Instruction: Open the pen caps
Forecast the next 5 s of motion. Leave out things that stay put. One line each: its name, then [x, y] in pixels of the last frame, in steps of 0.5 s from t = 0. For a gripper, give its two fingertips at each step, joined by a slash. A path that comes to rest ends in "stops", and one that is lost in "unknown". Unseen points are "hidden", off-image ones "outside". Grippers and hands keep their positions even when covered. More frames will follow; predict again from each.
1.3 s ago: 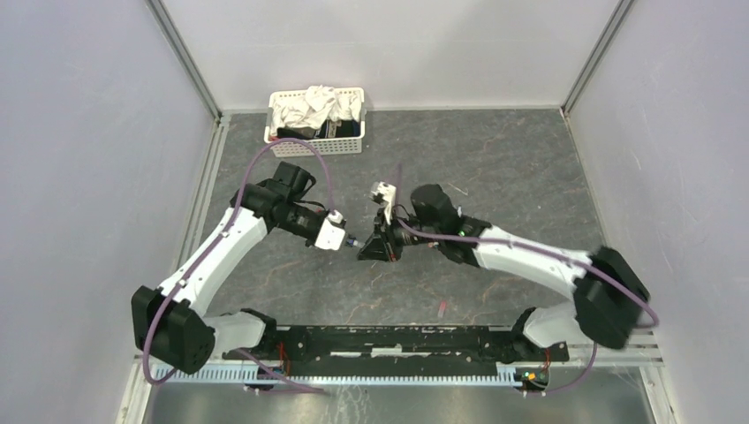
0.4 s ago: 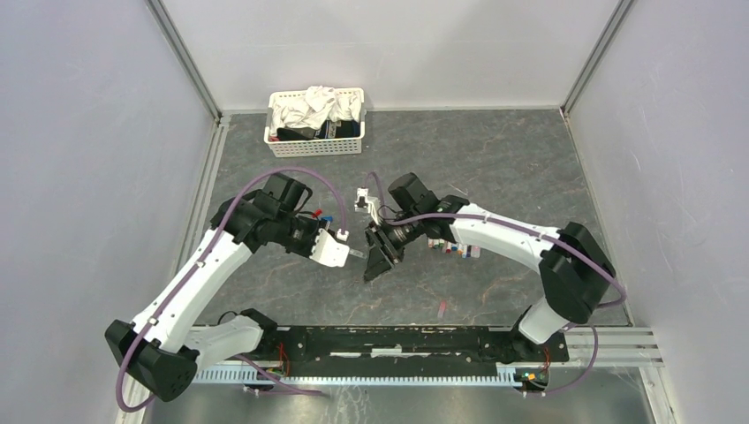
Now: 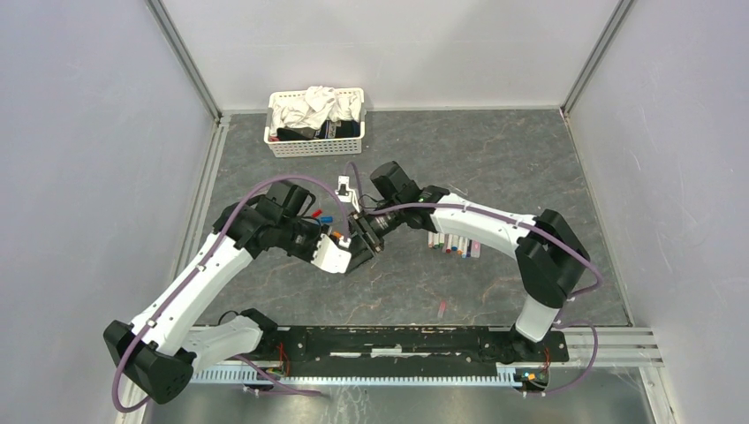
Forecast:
white pen with blue ends: [349, 247] [349, 249] [350, 251] [350, 253] [350, 253] [343, 246] [385, 287] [392, 281] [370, 255] [360, 247] [353, 241]
robot's left gripper: [328, 245]/[327, 247] [328, 246]/[328, 247] [331, 246]/[331, 248] [337, 238]/[332, 253] [334, 246]/[333, 250] [328, 243]/[326, 246] [297, 215]/[297, 215] [328, 222]/[326, 226] [353, 233]/[342, 253] [344, 239]/[342, 241] [340, 234]/[339, 236]
robot's right gripper: [345, 271]/[347, 267] [347, 247]/[350, 242] [335, 262]/[338, 257] [334, 260]/[334, 260] [331, 260]/[332, 258] [324, 255]/[324, 255] [397, 315]/[397, 314] [383, 279]/[383, 278] [348, 253]/[348, 253] [340, 255]/[343, 253] [336, 250]/[337, 250]

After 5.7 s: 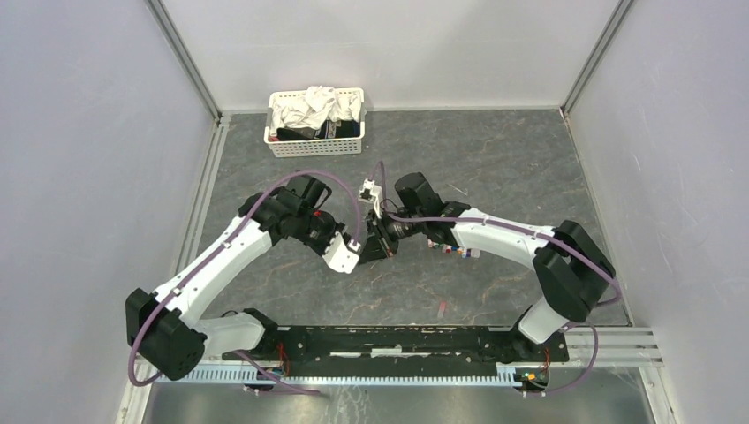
white pen with blue ends: [367, 249] [357, 253] [350, 236] [371, 236] [412, 250] [451, 233] [458, 227] stops
robot's left gripper: [343, 237]/[342, 239] [342, 241]/[341, 244] [337, 239]/[336, 241] [308, 204]/[307, 207] [340, 210]/[339, 212] [349, 224]/[349, 226] [351, 226]/[350, 231] [356, 202]/[358, 227] [332, 177]/[345, 202] [278, 176]/[305, 189] [282, 199]/[309, 207]
robot's right gripper: [360, 261]/[360, 260] [340, 259]/[342, 256] [335, 253]/[335, 253] [395, 304]/[395, 303] [394, 271]/[394, 271] [446, 218]/[447, 218] [452, 219]/[453, 220] [444, 217]/[453, 217] [445, 217]/[457, 217] [470, 200]/[502, 202] [514, 216]/[548, 223]

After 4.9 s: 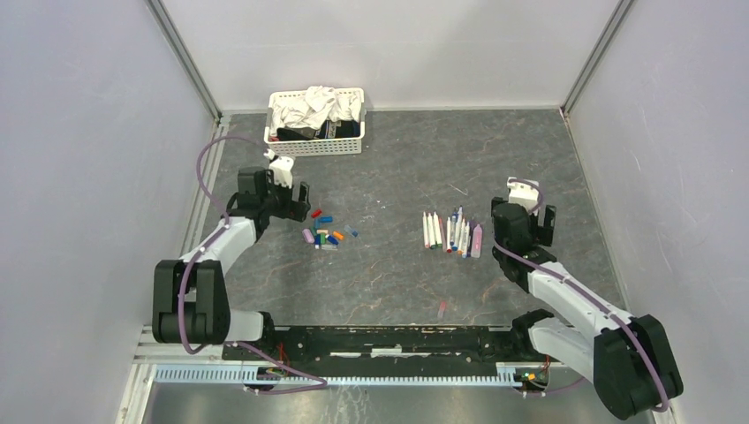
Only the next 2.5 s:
robot's right gripper: [511, 215]/[546, 221] [520, 230]/[553, 236] [519, 208]/[554, 217] [512, 200]/[548, 205] stops

